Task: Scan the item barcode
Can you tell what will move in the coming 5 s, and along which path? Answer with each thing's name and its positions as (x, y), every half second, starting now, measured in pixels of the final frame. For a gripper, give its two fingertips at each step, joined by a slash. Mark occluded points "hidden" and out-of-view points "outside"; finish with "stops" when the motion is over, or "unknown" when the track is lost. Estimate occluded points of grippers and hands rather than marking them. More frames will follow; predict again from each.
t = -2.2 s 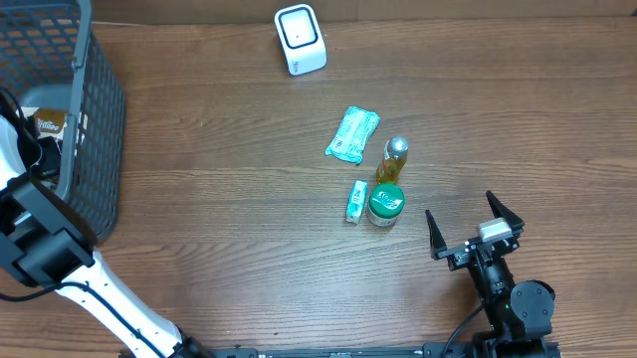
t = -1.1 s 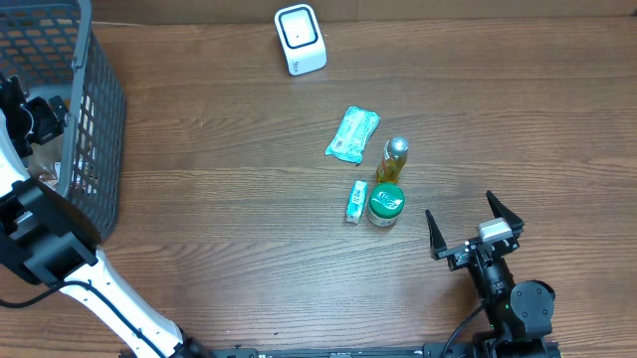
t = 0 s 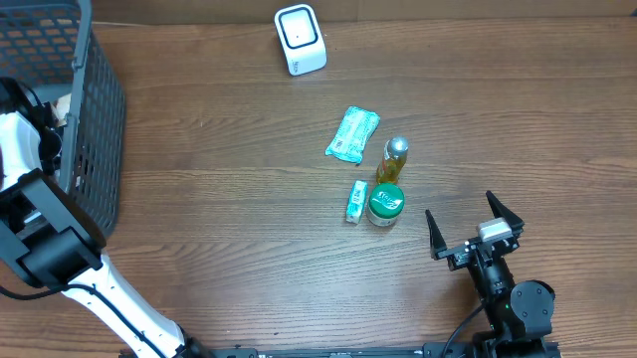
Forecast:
beige and brown snack pouch: (52, 140) (52, 140) (52, 140) (52, 140) (52, 140) (50, 134) (45, 104) (36, 42) (210, 82) (276, 152) (283, 177)
robot's left gripper: (59, 170)/(88, 157) (44, 140)/(59, 133) outside outside/(36, 101) (35, 174)/(71, 145) (61, 166)/(77, 153) (0, 122)/(19, 110) outside/(11, 51) (192, 109)/(212, 105) (262, 177)/(280, 176) (259, 195)/(284, 192)

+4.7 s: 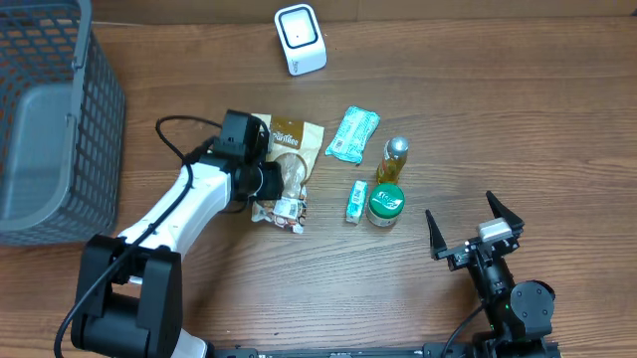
robot's left gripper: (263, 188)/(281, 187) (252, 199)/(293, 192) (226, 129)/(272, 119) (190, 96)/(240, 85) stops

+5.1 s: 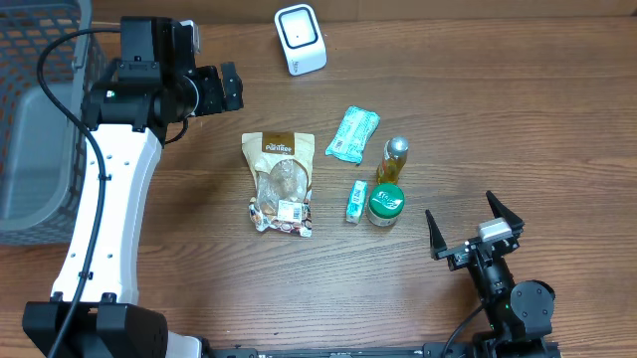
robot's right gripper: (431, 211)/(485, 193) (431, 211)/(485, 193) (426, 213)/(479, 191) (455, 214)/(517, 185) (461, 170)/(523, 153) (437, 172)/(491, 160) (438, 157)/(492, 158) (440, 136)/(496, 147) (421, 145)/(473, 157) (388, 172)/(440, 180) (373, 188)/(420, 197)

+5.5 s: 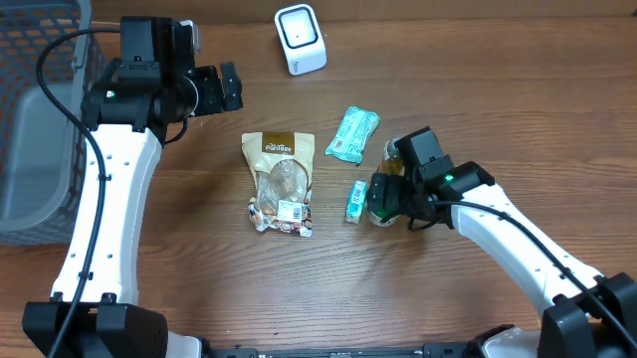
white jar with green lid: (385, 205) (385, 205) (385, 205) (387, 205) (389, 206) (397, 212) (406, 215) (425, 213) (430, 221) stops
robot's right gripper: (371, 198)/(416, 207) (367, 198)/(412, 206) (366, 194)/(410, 202) (374, 206)/(410, 212) (376, 205)/(414, 209) (385, 207)/(413, 206) (397, 217)/(427, 218) (418, 204)/(449, 214) (421, 215)/(452, 227) (422, 185)/(470, 205) (419, 196)/(468, 211)

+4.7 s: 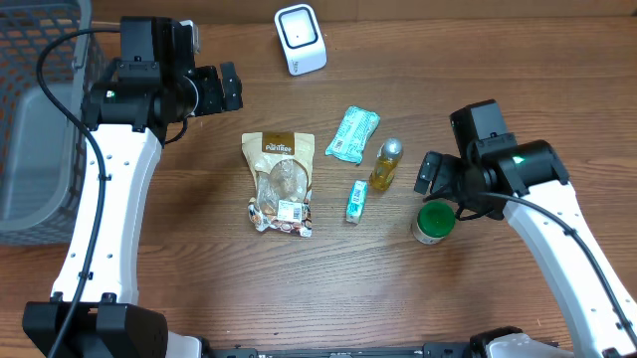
robot's right gripper: (425, 183)/(475, 201) (416, 206)/(465, 221) (411, 219)/(458, 234) (411, 222)/(456, 237) (411, 220)/(454, 234) (414, 225)/(450, 238) (414, 223)/(450, 235) stops

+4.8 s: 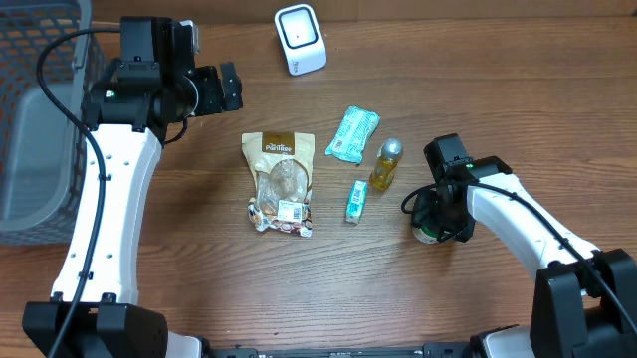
white jar with green lid: (431, 222) (431, 222) (431, 222) (431, 222) (429, 210) (435, 136) (401, 125) (373, 173) (363, 176) (387, 113) (401, 75)
robot's right gripper: (419, 223)/(446, 232) (419, 223)/(446, 232) (419, 223)/(446, 232) (418, 224)/(445, 232) (417, 211)/(444, 219) (419, 136)/(448, 146) (386, 129)/(411, 141) (359, 165)/(378, 183) (351, 166)/(366, 189) (370, 115)/(393, 126) (381, 32)/(409, 38)

